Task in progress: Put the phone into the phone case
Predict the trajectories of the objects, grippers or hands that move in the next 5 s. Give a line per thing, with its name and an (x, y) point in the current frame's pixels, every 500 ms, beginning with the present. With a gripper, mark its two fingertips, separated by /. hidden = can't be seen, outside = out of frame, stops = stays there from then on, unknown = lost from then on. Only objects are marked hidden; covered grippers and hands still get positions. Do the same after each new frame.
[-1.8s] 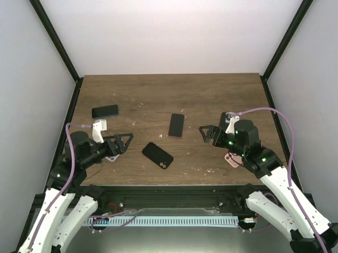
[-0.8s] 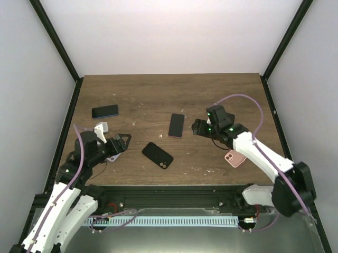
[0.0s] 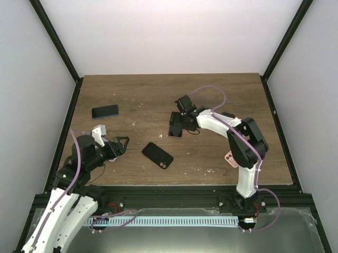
black phone with pink edge: (176, 125) (176, 125) (176, 125) (180, 133) (185, 143) (165, 143) (159, 150) (158, 153) stops
robot's left gripper: (116, 143)/(128, 138) (116, 143)/(128, 139) (116, 143)/(128, 138) (119, 143)/(129, 139) (130, 150)/(139, 145) (126, 146)/(135, 139) (125, 147)/(135, 139) (126, 149)/(135, 142) (127, 150)/(135, 143) (127, 151)/(136, 143) (129, 152)/(137, 145)
robot's right gripper: (171, 121)/(187, 125) (169, 122)/(184, 125) (169, 123)/(184, 125) (171, 126)/(184, 126) (178, 142)/(191, 140) (157, 146)/(168, 138) (152, 154)/(162, 145) (152, 158)/(162, 149) stops

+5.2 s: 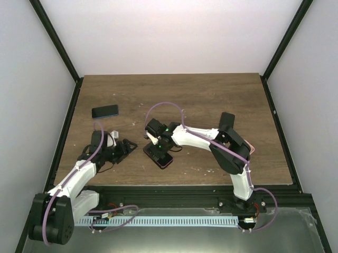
robot's left gripper: (129, 152)/(137, 145) (130, 152)/(137, 145) (133, 154)/(140, 148) (138, 154)/(143, 149) (140, 153)/(145, 150) (141, 155)/(145, 151) (142, 157)/(147, 153) (143, 158)/(146, 155) (147, 153)/(150, 151) (147, 152)/(152, 149) (144, 160)/(149, 158)
robot's right gripper: (152, 157)/(162, 149) (151, 156)/(162, 149) (151, 157)/(165, 149) (158, 157)/(169, 151) (160, 157)/(165, 156) (162, 163)/(166, 163) (162, 165)/(163, 165) (159, 166)/(161, 166) (160, 162)/(163, 161) (167, 161)/(170, 161) (165, 161)/(168, 161)

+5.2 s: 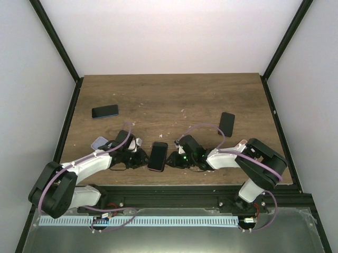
robot's left gripper: (147, 163)/(151, 161) (150, 163)/(152, 162) (152, 163)/(153, 162) (153, 162)/(154, 162) (154, 162)/(155, 161) (151, 157)/(155, 155) (151, 156)/(155, 154) (153, 156)/(155, 155) (152, 157)/(154, 156) (151, 160)/(153, 158) (150, 161)/(152, 159)
robot's right gripper: (166, 162)/(169, 163) (162, 164)/(165, 165) (163, 164)/(166, 164) (165, 163)/(167, 164) (166, 163)/(167, 163) (164, 160)/(168, 161) (165, 158)/(170, 159) (162, 156)/(167, 158) (161, 156)/(166, 159) (160, 155)/(164, 159) (159, 156)/(162, 159)

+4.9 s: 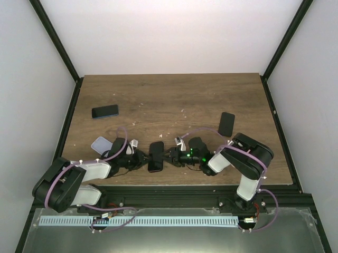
black phone with pink edge: (156, 157) (156, 157) (156, 157) (158, 157) (161, 158) (161, 149) (162, 148) (162, 150) (162, 144) (161, 137) (161, 135)
black phone case: (156, 157) (156, 157) (156, 157) (158, 157) (161, 158) (161, 149) (162, 148) (162, 150) (162, 144) (161, 137) (161, 135)
robot's left gripper: (150, 161)/(152, 159) (152, 163)/(154, 161) (152, 166)/(154, 164) (153, 165)/(155, 163) (150, 150)/(156, 146) (148, 141)/(152, 139) (150, 139)/(151, 138) (151, 140)/(151, 139) (151, 143)/(153, 141) (154, 146)/(154, 144) (155, 146)/(155, 146)
robot's right gripper: (159, 156)/(162, 159) (155, 157)/(159, 159) (156, 156)/(159, 157) (160, 158)/(161, 158) (163, 159)/(164, 159) (166, 150)/(166, 150) (167, 150)/(167, 150) (166, 152)/(166, 152) (167, 146)/(167, 146) (165, 137)/(165, 138) (164, 137)/(165, 138)

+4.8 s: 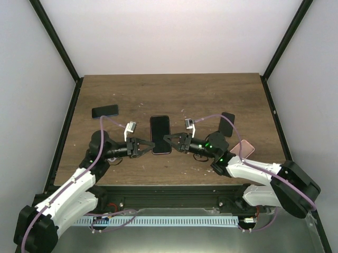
black phone with pink edge: (161, 135) (161, 136) (163, 132) (163, 132) (163, 134) (163, 136) (165, 134) (168, 132) (168, 133) stops
black phone case: (161, 135) (161, 136) (163, 132) (163, 132) (163, 134) (163, 136) (165, 134) (168, 132) (168, 133) stops
robot's left gripper: (155, 146)/(155, 145) (155, 146)/(155, 146) (154, 150)/(155, 147) (156, 148)/(156, 146) (156, 149)/(156, 149) (156, 151)/(156, 150) (145, 150)/(154, 144) (131, 151)/(144, 143) (128, 154)/(142, 146) stops
robot's right gripper: (164, 137)/(164, 137) (164, 138)/(165, 138) (167, 133)/(167, 134) (166, 133)/(167, 134) (165, 136)/(166, 137) (166, 139)/(167, 140) (169, 140)/(170, 141) (169, 132)/(171, 133) (170, 132)/(173, 134) (174, 129)/(182, 134) (199, 130)/(207, 136)

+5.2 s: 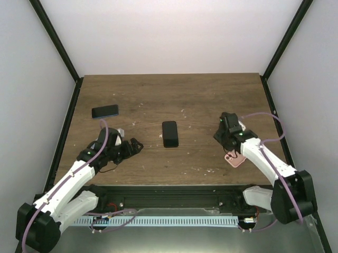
pink phone case: (239, 153) (239, 153) (239, 153) (232, 150) (223, 148) (200, 158) (190, 161) stops
robot's left gripper: (128, 154)/(143, 146) (128, 153)/(143, 146) (128, 153)/(142, 146) (128, 153)/(142, 146) (131, 154)/(145, 147) (133, 154)/(146, 147) (134, 154)/(147, 148) (137, 154)/(149, 149) (148, 154)/(159, 151) (152, 154)/(163, 151) (162, 152)/(170, 150)
robot's right gripper: (219, 135)/(225, 141) (232, 147)/(235, 151) (231, 146)/(234, 150) (231, 147)/(231, 147) (214, 143)/(214, 143) (192, 158)/(192, 158) (177, 160)/(183, 160) (196, 135)/(213, 140) (220, 123)/(237, 130) (220, 122)/(235, 127) (220, 124)/(233, 129)

